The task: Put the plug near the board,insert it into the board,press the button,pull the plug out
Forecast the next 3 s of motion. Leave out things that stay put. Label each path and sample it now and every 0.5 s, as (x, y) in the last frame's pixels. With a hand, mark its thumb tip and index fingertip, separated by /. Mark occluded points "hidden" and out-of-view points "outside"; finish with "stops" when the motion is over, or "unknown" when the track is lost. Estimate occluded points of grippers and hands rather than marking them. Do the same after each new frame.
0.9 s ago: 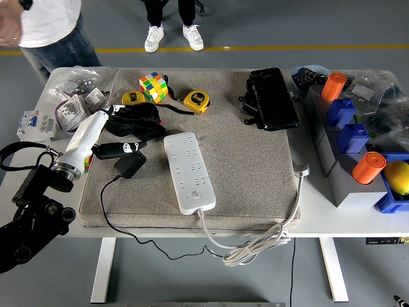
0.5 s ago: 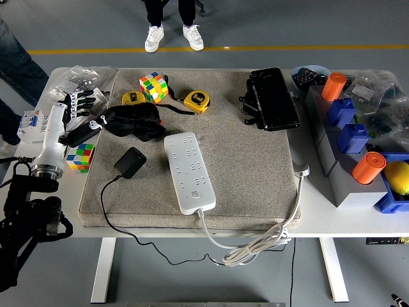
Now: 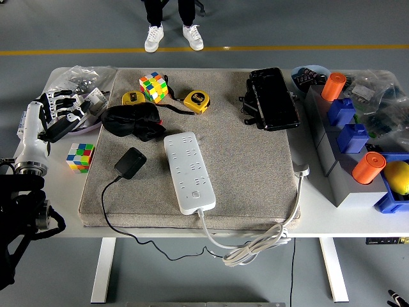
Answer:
left robot hand: (89, 102)/(72, 92) (59, 90)/(49, 86) (58, 89)/(50, 87) (56, 91)/(50, 90) (52, 91)/(47, 91) stops
right robot hand: (389, 290)/(387, 301) (387, 279)/(385, 290) (383, 280)/(382, 291) (380, 284)/(379, 296) (382, 286)/(381, 297) (386, 288)/(384, 299) (387, 289)/(385, 300)

